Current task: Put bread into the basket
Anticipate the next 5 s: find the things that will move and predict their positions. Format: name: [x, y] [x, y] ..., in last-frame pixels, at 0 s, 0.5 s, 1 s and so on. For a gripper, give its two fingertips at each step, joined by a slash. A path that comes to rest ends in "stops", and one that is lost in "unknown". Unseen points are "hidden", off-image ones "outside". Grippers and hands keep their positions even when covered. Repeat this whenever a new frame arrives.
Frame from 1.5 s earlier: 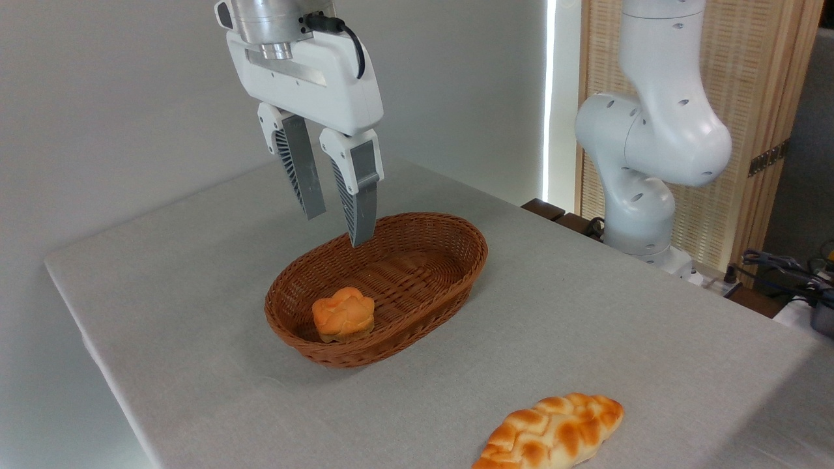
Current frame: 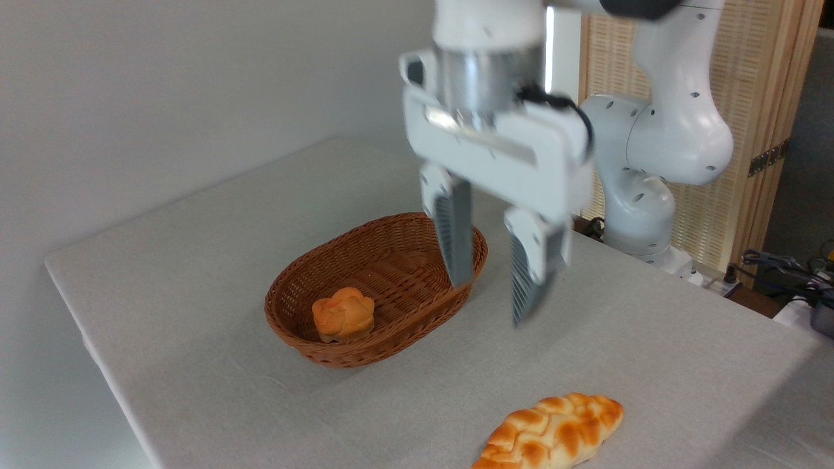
long braided bread: [547, 435] [548, 436] [548, 436] [547, 436] [545, 429] [541, 413] [545, 421] [551, 426] [528, 373] [390, 229] [380, 225]
white gripper with gray fingers: [461, 287]/[523, 324] [495, 362]/[550, 407] [517, 408]/[570, 457] [522, 411]/[577, 461] [526, 411]/[582, 463] [528, 405]/[585, 465] [533, 409]/[572, 449] [542, 414]/[572, 447] [513, 363]/[542, 387] [380, 225]/[403, 242] [371, 224]/[390, 237]

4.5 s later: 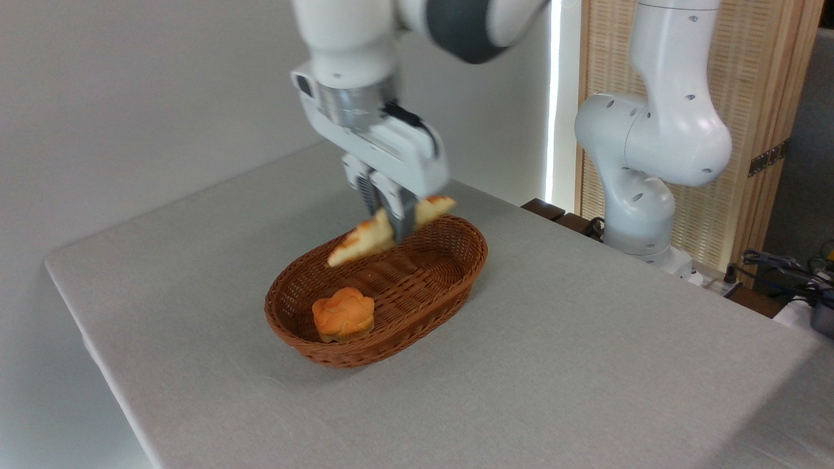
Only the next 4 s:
long braided bread: [390, 229] [380, 225] [389, 244] [400, 264] [405, 272] stops
white gripper with gray fingers: [380, 225]/[403, 242] [371, 224]/[390, 237] [372, 227]/[402, 246] [367, 231]/[404, 254] [340, 211]/[379, 243] [319, 194]/[361, 230] [315, 201]/[356, 233] [317, 201]/[357, 232] [323, 206]/[365, 236]

